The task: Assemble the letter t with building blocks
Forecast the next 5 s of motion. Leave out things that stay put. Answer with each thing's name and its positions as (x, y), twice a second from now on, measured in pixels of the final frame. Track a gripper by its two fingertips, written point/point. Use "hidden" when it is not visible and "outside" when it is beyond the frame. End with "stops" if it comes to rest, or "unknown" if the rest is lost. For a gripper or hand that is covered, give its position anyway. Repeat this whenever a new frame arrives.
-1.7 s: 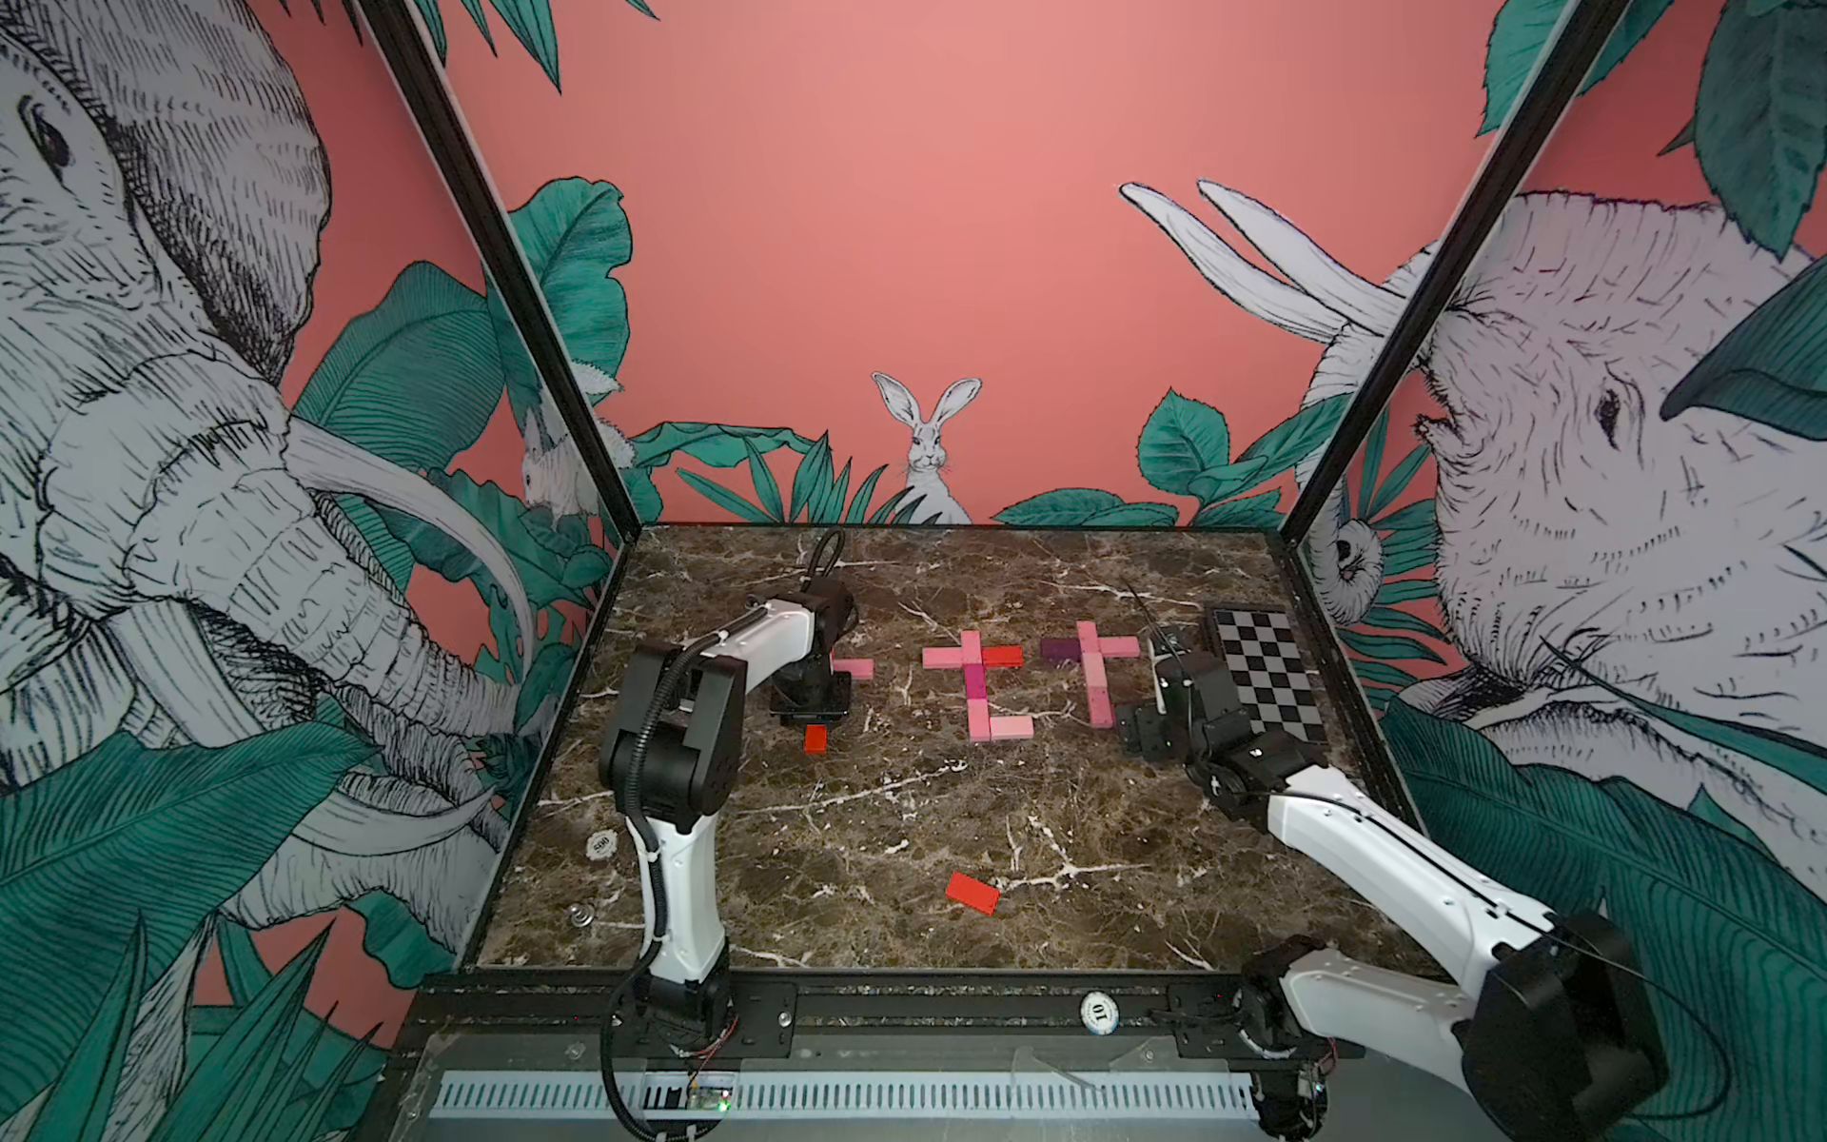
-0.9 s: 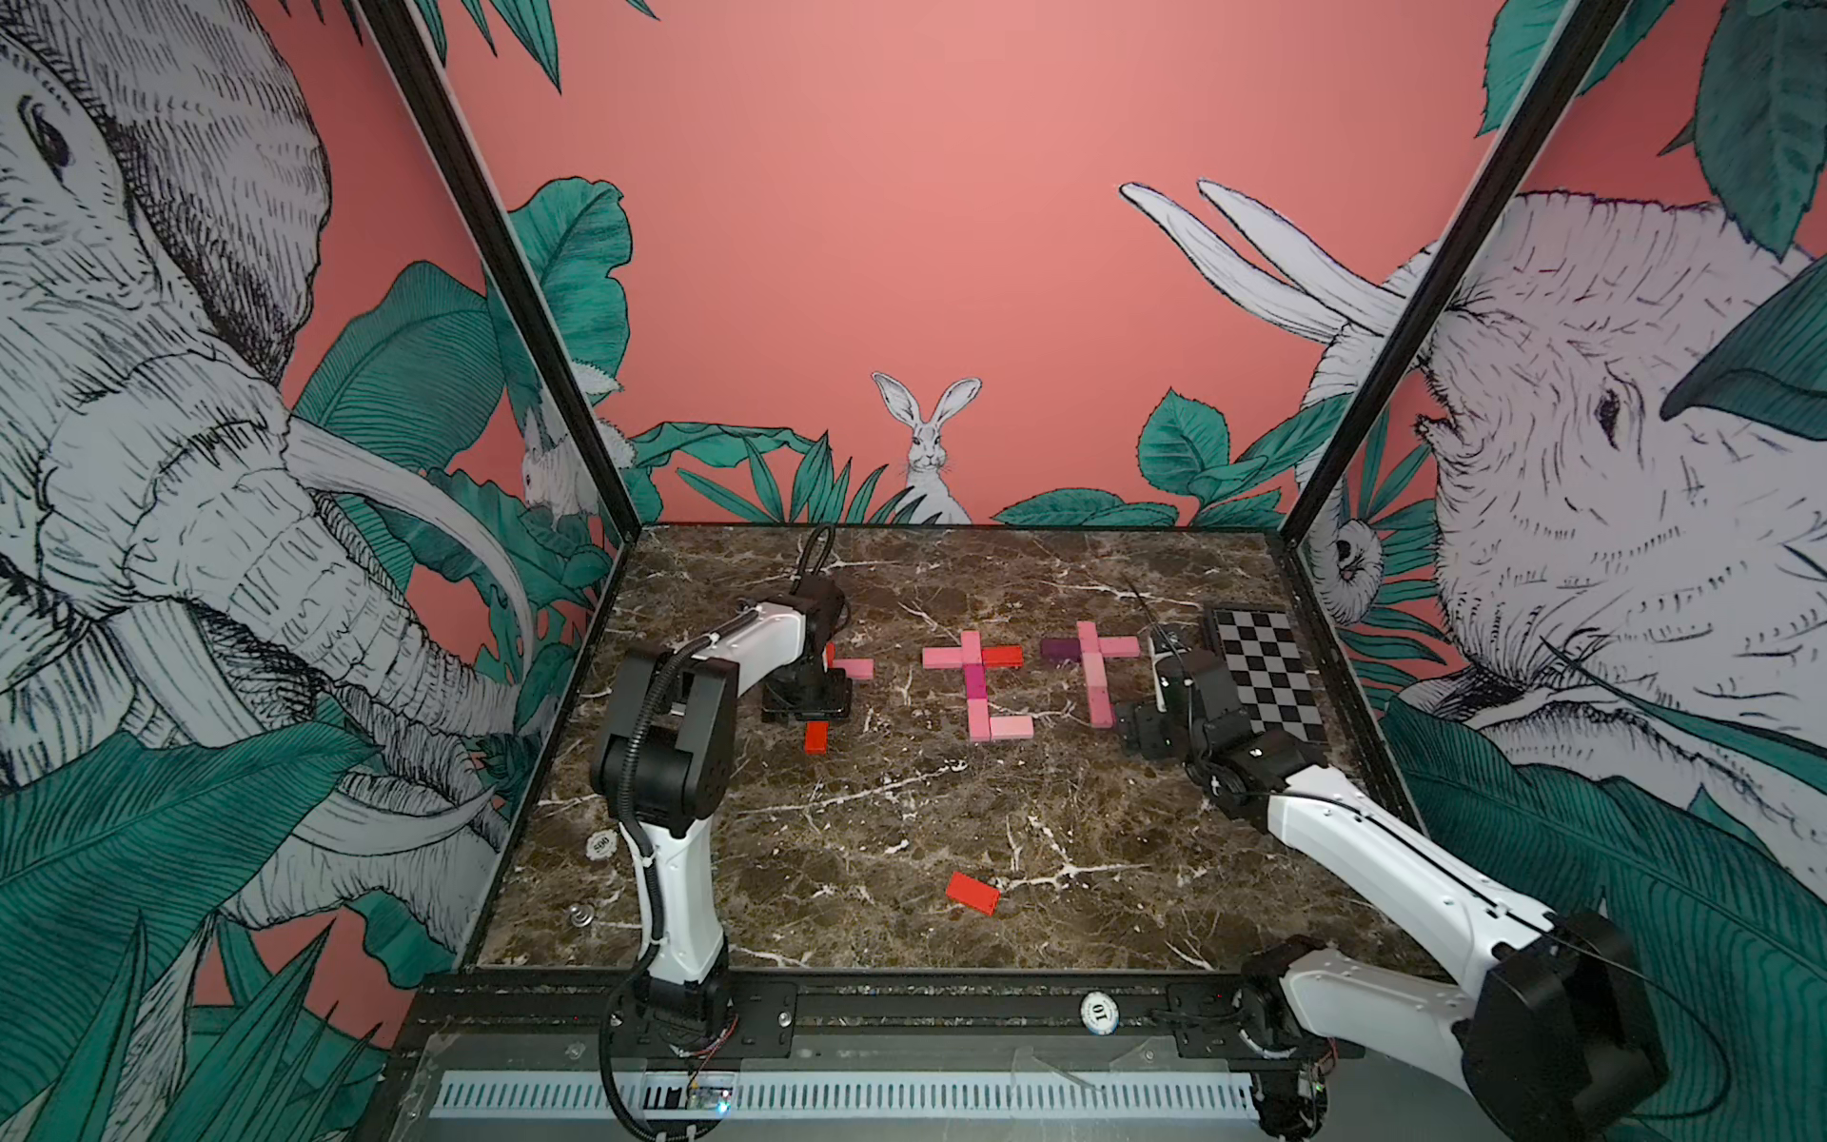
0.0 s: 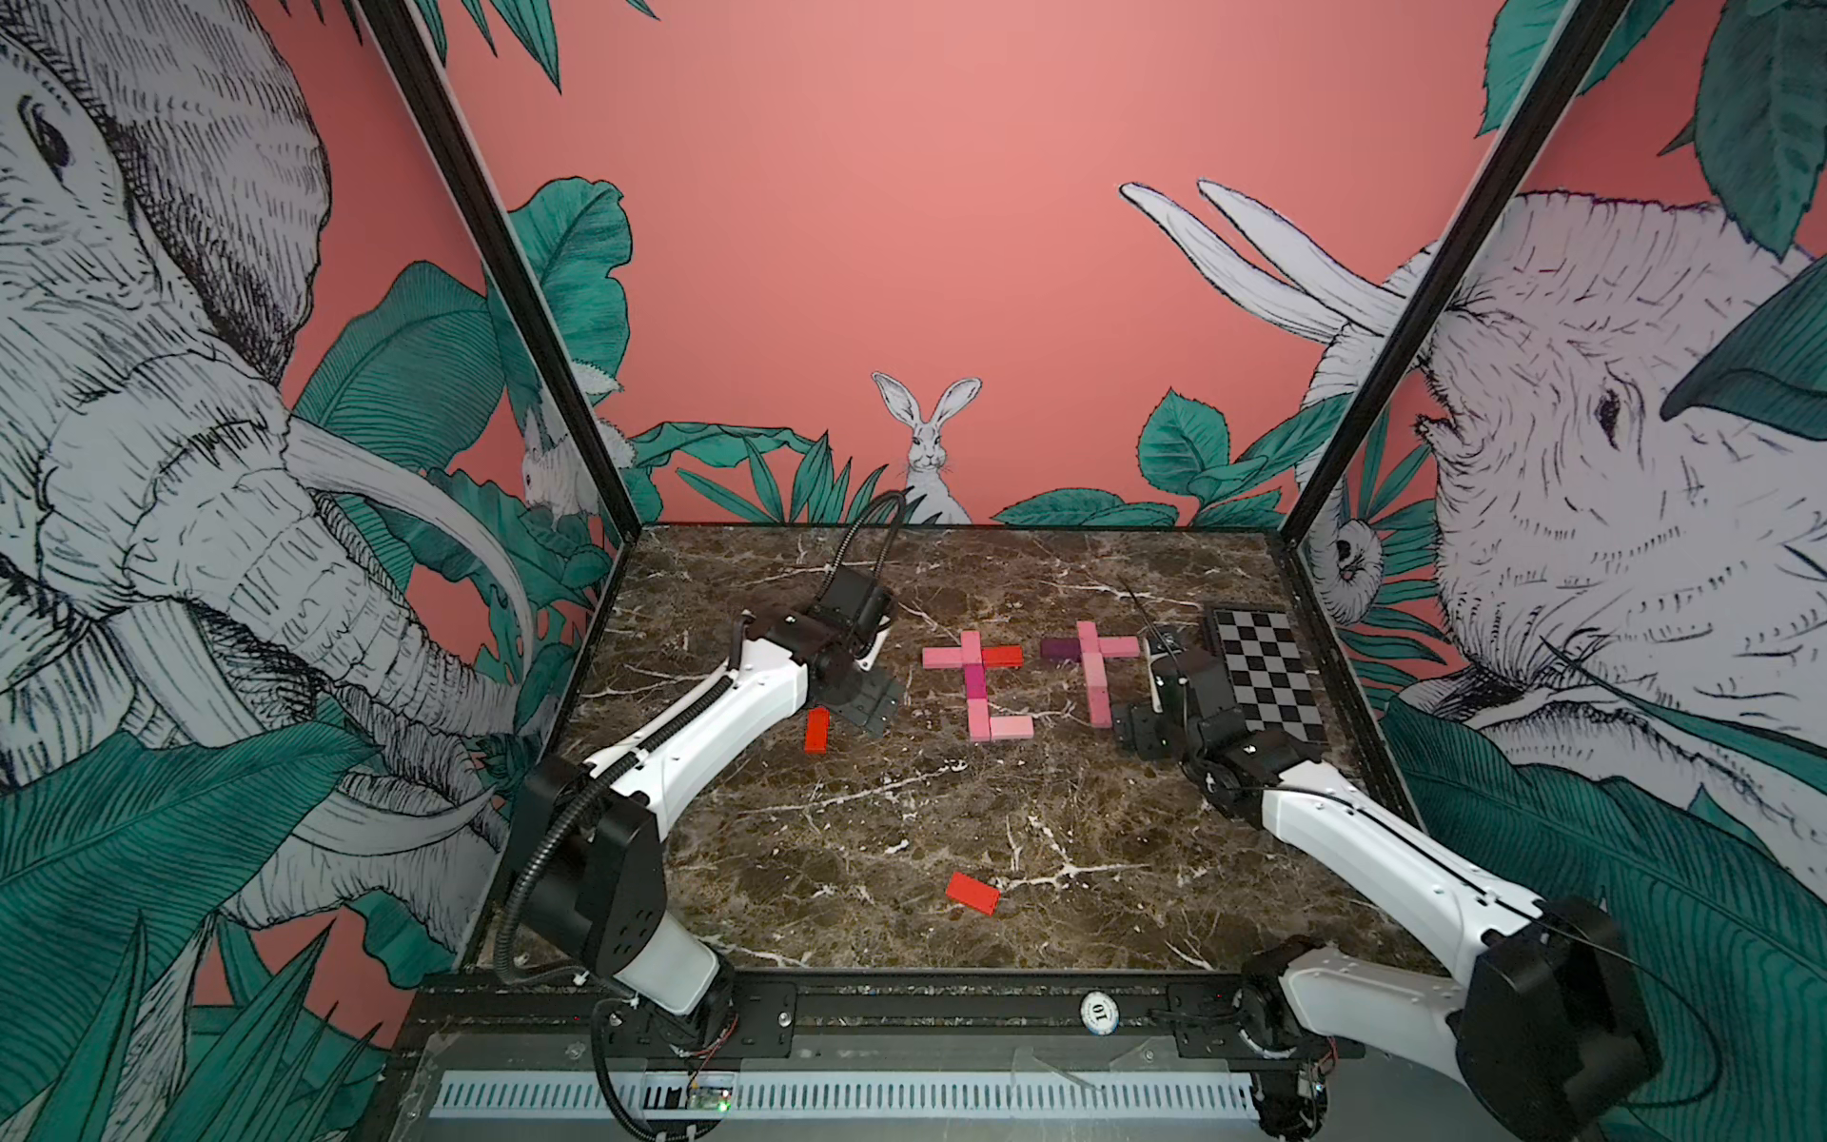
red rectangular block: (973, 894) (973, 894) (973, 894) (973, 894) hidden hidden hidden hidden (868, 742) stops
left gripper: (845, 711)/(879, 725) (888, 782)/(915, 779) (931, 854)/(951, 833) (965, 910)/(979, 877) (963, 909)/(978, 880) (962, 908)/(976, 882) (929, 856)/(939, 832) (895, 805)/(902, 781) (862, 754)/(865, 731) stops
right gripper: (1128, 734)/(1131, 705) (1140, 739)/(1143, 709) (1152, 744)/(1155, 713) stops

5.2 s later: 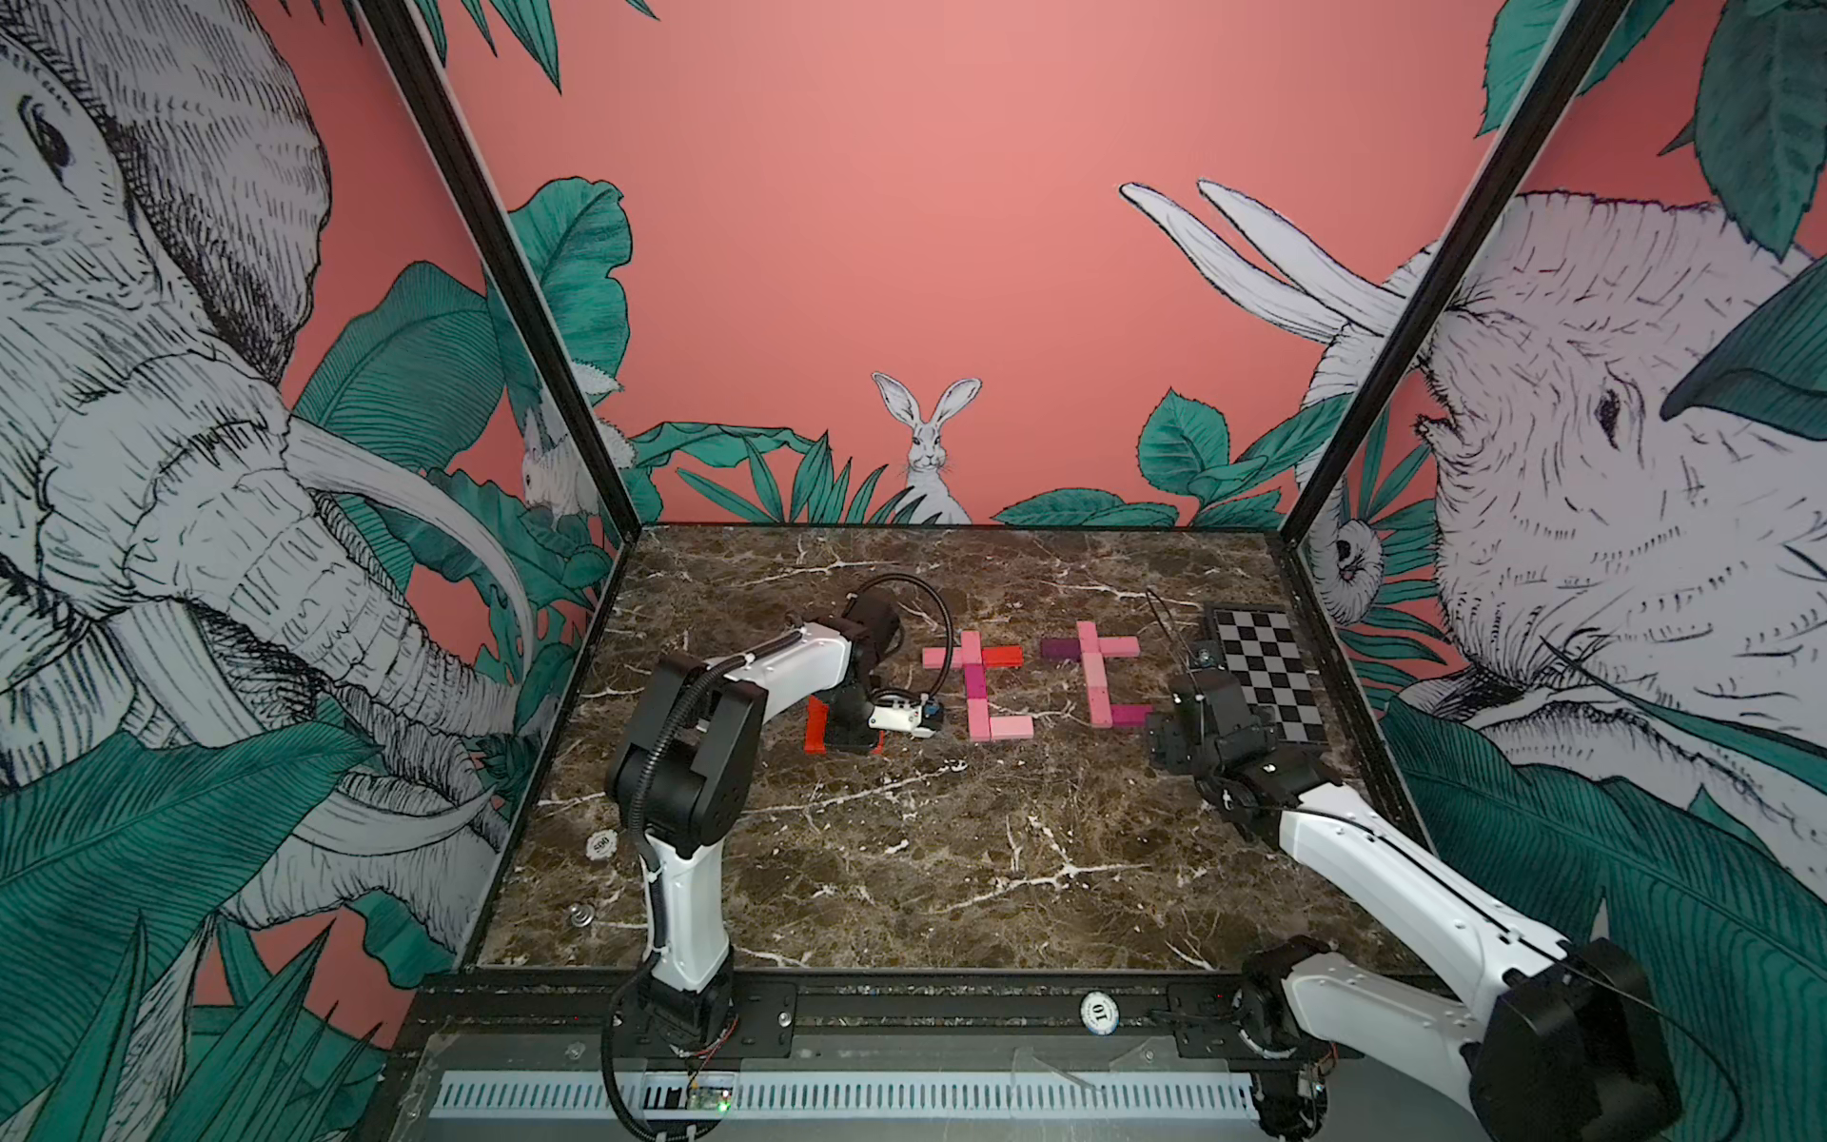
left gripper: (851, 751)/(854, 728) (845, 754)/(848, 731) (843, 754)/(845, 731) (841, 755)/(844, 731) (839, 757)/(842, 731) (848, 751)/(849, 724) (861, 729)/(857, 702) (840, 706)/(859, 678) (774, 723)/(807, 719) (686, 758)/(748, 761) (679, 746)/(754, 749)
right gripper: (1162, 748)/(1165, 717) (1162, 748)/(1165, 717) (1162, 748)/(1165, 717) (1162, 748)/(1165, 717) (1162, 748)/(1165, 717) (1160, 748)/(1163, 717) (1157, 746)/(1160, 715) (1154, 736)/(1159, 707) (1146, 711)/(1157, 687) (1147, 707)/(1161, 685) (1169, 709)/(1184, 686)

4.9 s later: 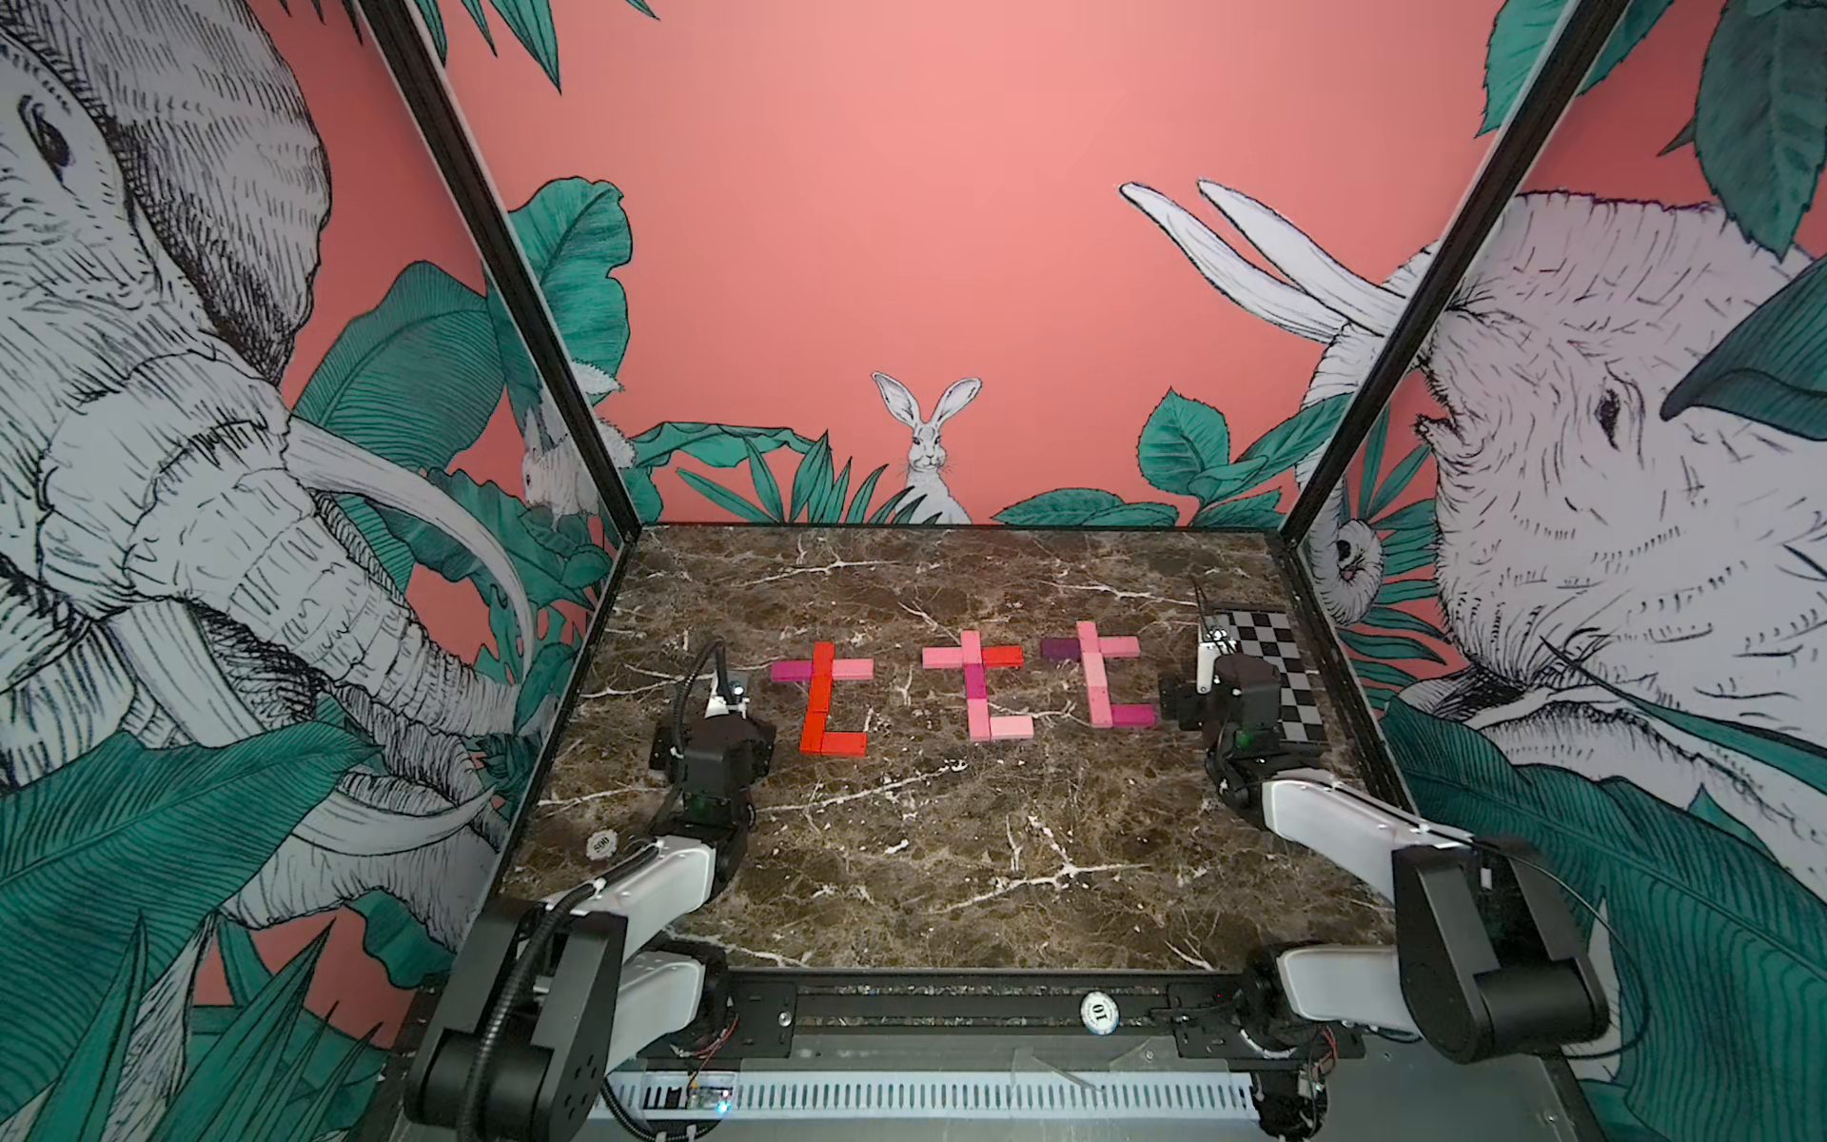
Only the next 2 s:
left gripper: (674, 751)/(751, 754) (699, 728)/(768, 731) stops

